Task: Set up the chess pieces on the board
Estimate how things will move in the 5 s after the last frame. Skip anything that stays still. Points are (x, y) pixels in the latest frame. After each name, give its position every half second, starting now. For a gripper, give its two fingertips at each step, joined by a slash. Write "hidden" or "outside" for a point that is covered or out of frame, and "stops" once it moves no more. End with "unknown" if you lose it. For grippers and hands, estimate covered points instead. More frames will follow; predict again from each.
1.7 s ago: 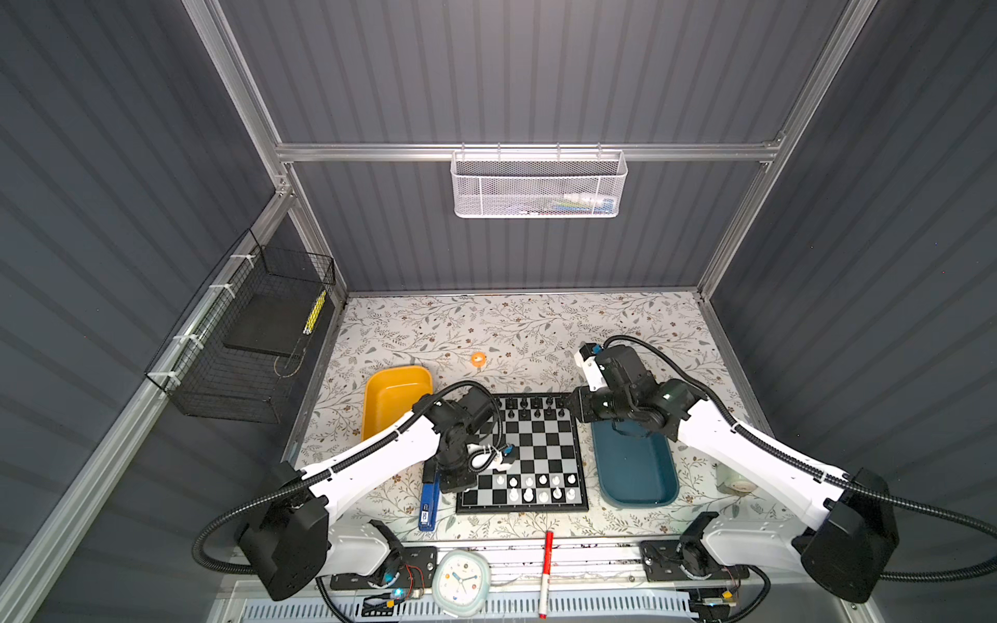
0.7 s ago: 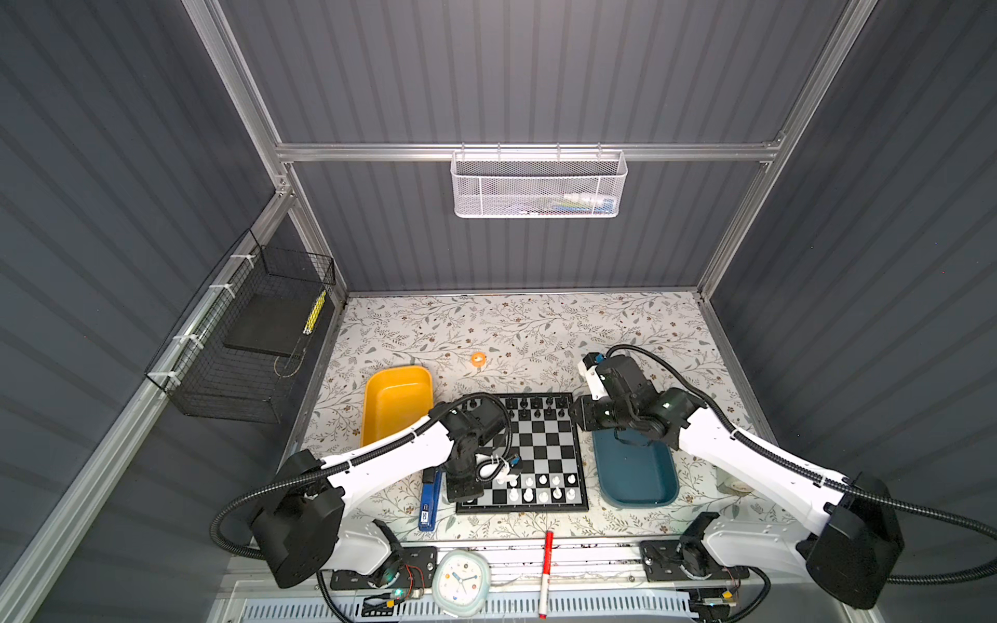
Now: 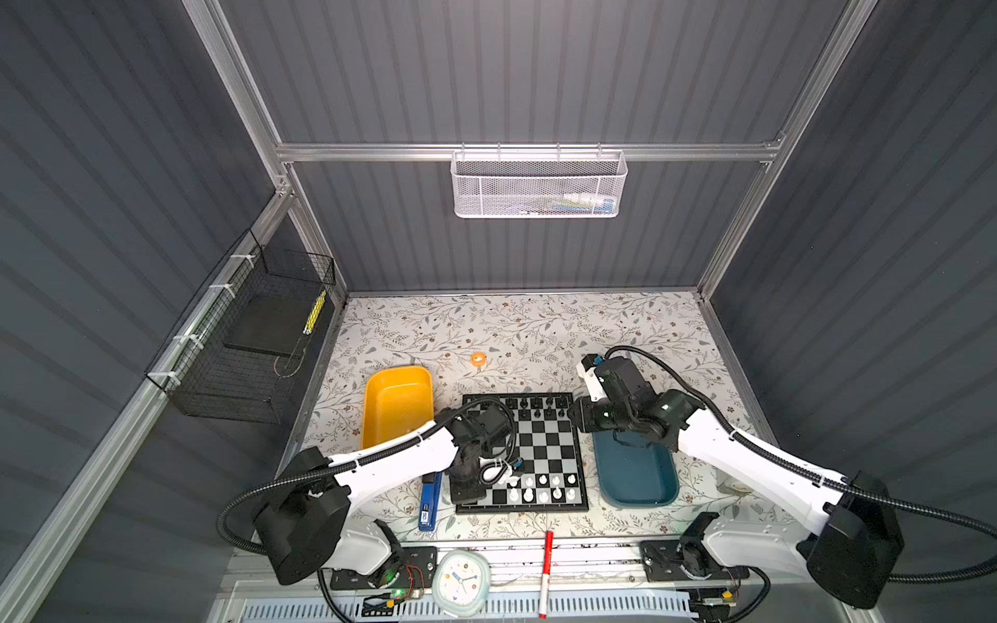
robot's left gripper: (471, 491)/(471, 496) (467, 492)/(468, 499) (466, 488)/(467, 502) (467, 483)/(469, 502) (471, 476)/(474, 497) (461, 447)/(468, 466) (457, 420)/(467, 438) (424, 396)/(441, 409) (390, 413)/(408, 422) (395, 431)/(412, 439) (398, 434)/(413, 441)
robot's right gripper: (568, 414)/(575, 413) (568, 415)/(575, 414) (567, 417)/(574, 416) (568, 417)/(575, 416) (574, 417)/(581, 416) (569, 390)/(576, 389) (589, 346)/(596, 346) (603, 338)/(611, 339) stops

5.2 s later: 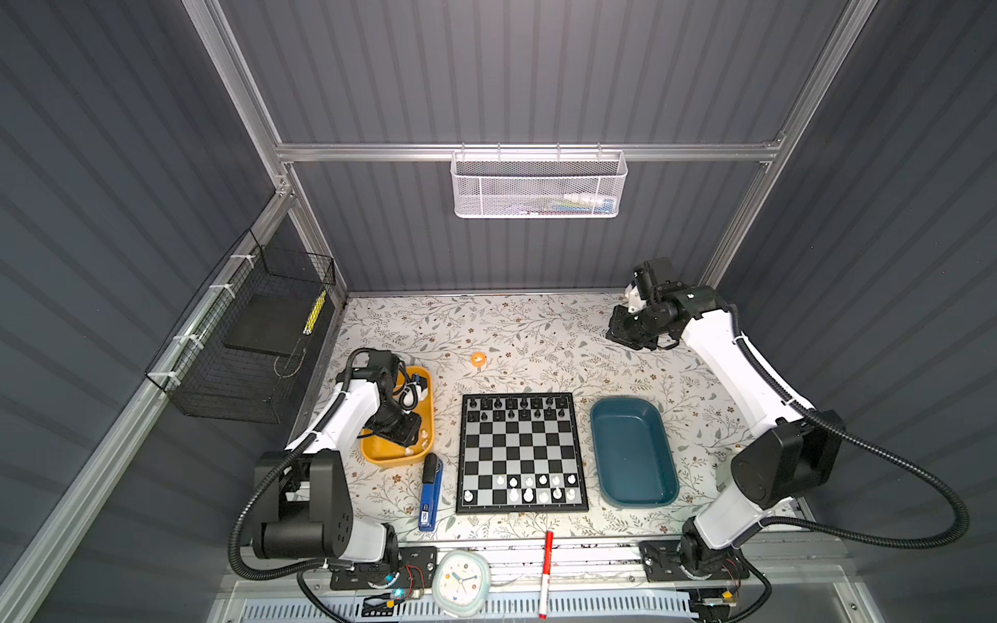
robot's left gripper: (399, 436)/(415, 442) (401, 437)/(415, 442) (402, 443)/(414, 448) (403, 436)/(416, 442) (410, 437)/(422, 444) (414, 440)/(425, 446) (415, 440)/(426, 446) stops

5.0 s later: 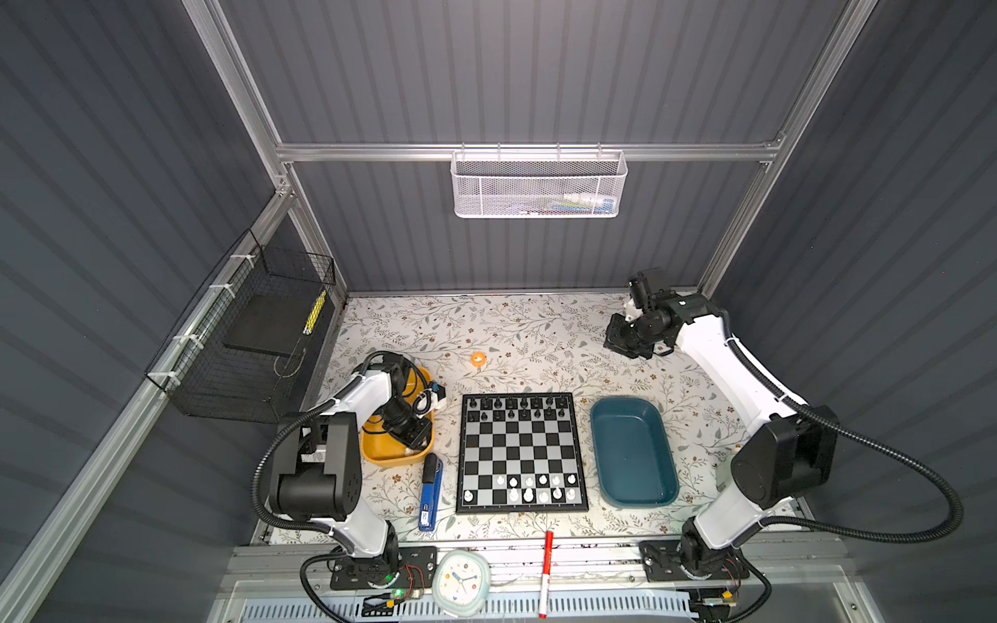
white chess knight: hidden hidden hidden hidden (423, 434) (420, 431) (423, 414) (450, 420) (472, 441) hidden hidden
robot's left gripper: (421, 444)/(429, 449) (422, 445)/(427, 448) (422, 443)/(424, 444) (421, 441)/(422, 442) (417, 432)/(419, 433) (413, 432)/(415, 433) (417, 408)/(418, 409) (443, 412)/(444, 414) (468, 437)/(468, 439) (483, 463)/(483, 466) (486, 473)/(485, 475)
robot's right gripper: (604, 345)/(611, 348) (604, 344)/(610, 347) (603, 343)/(610, 346) (602, 343)/(609, 346) (601, 343)/(608, 346) (599, 342)/(606, 345) (597, 341)/(603, 344) (594, 334)/(601, 337) (579, 358)/(585, 360) (593, 399)/(600, 400) (602, 411)/(609, 412)

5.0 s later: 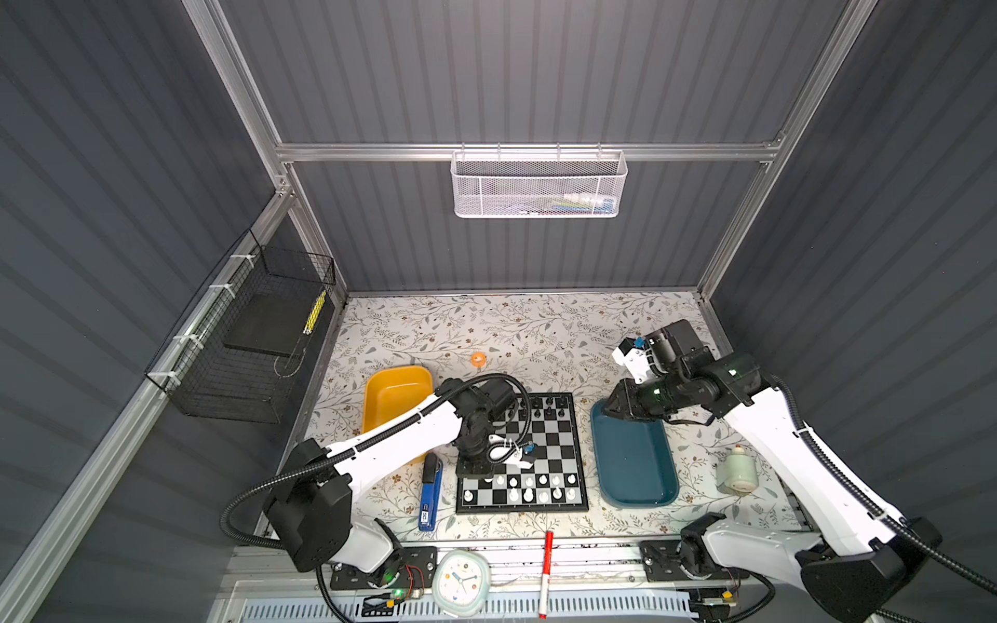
robot's left gripper: (486, 473)/(485, 475) (484, 487)/(484, 490) (482, 492)/(482, 494) (483, 492)/(483, 495) (482, 492)/(482, 494) (483, 492)/(483, 495) (482, 492)/(482, 497) (483, 490)/(483, 498) (481, 485)/(482, 499) (475, 475)/(474, 494) (451, 408)/(459, 424)
robot's right gripper: (602, 411)/(609, 412) (605, 416)/(612, 417) (609, 416)/(616, 417) (611, 419)/(618, 420) (611, 420)/(618, 421) (611, 423)/(618, 423) (610, 422)/(617, 423) (610, 423)/(617, 423) (608, 423)/(616, 424) (607, 414)/(614, 414) (595, 392)/(602, 393)

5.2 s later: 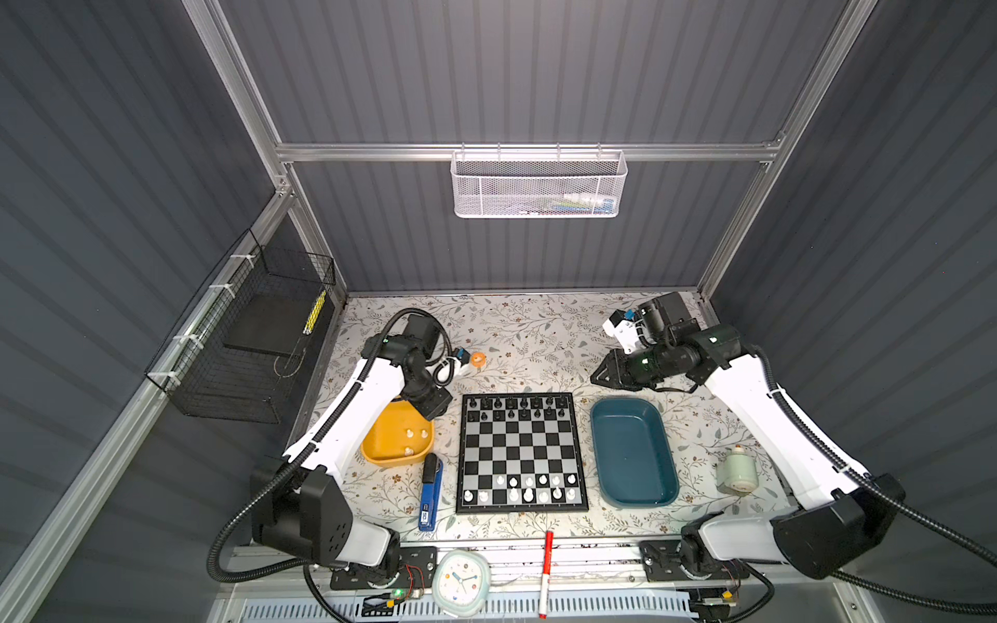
robot's left gripper: (430, 399)/(443, 413) (395, 420)/(412, 426) (391, 425)/(405, 432) (397, 431)/(407, 439) (399, 429)/(409, 437) (399, 442)/(409, 452) (400, 445)/(410, 455) stops
robot's right gripper: (591, 380)/(598, 381) (584, 343)/(590, 345) (581, 336)/(587, 339) (584, 330)/(591, 332) (589, 340)/(596, 343) (591, 347)/(598, 349) stops

